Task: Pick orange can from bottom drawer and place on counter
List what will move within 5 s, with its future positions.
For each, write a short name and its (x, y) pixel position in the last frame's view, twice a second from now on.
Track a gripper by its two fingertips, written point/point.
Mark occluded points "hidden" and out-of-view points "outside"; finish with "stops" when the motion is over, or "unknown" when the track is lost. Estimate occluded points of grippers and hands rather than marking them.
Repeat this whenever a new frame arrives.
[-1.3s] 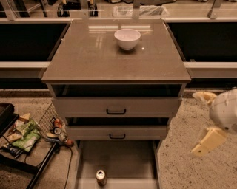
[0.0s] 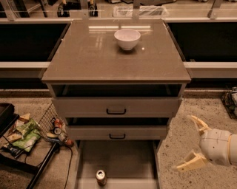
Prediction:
robot gripper with yellow fingers: (189, 116)/(173, 169) (174, 122)/(159, 173) (148, 134)/(135, 180) (137, 141)/(125, 183) (127, 148)/(116, 187) (119, 153)/(109, 188) (116, 155)/(107, 188) (114, 157)/(106, 188) (108, 160)/(102, 188) (100, 165)/(96, 185) (98, 167)/(96, 181)

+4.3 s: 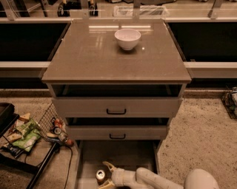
orange can: (101, 178) (102, 177) (103, 176) (110, 171) (120, 156) (130, 135) (137, 111) (139, 99) (138, 100) (137, 81) (131, 61)
robot gripper with yellow fingers: (103, 162)/(98, 188) (97, 167)/(95, 182) (99, 166)/(97, 178) (107, 160)/(103, 171) (117, 143)/(113, 154) (128, 121)/(122, 132) (136, 97)/(129, 107) (137, 85)/(129, 94) (137, 85)/(129, 94) (137, 65)/(128, 73) (131, 44)/(121, 52)

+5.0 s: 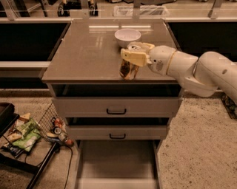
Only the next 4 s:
orange can: (131, 61) (135, 51) (144, 48) (144, 50) (144, 51) stops
robot gripper with yellow fingers: (131, 44)/(121, 52) (135, 34)/(126, 41) (143, 32)/(134, 39) (143, 34)/(135, 41) (143, 35)/(135, 42) (146, 35)/(132, 43) (156, 33)/(126, 47) (164, 22)/(133, 39) (176, 2)/(147, 23)

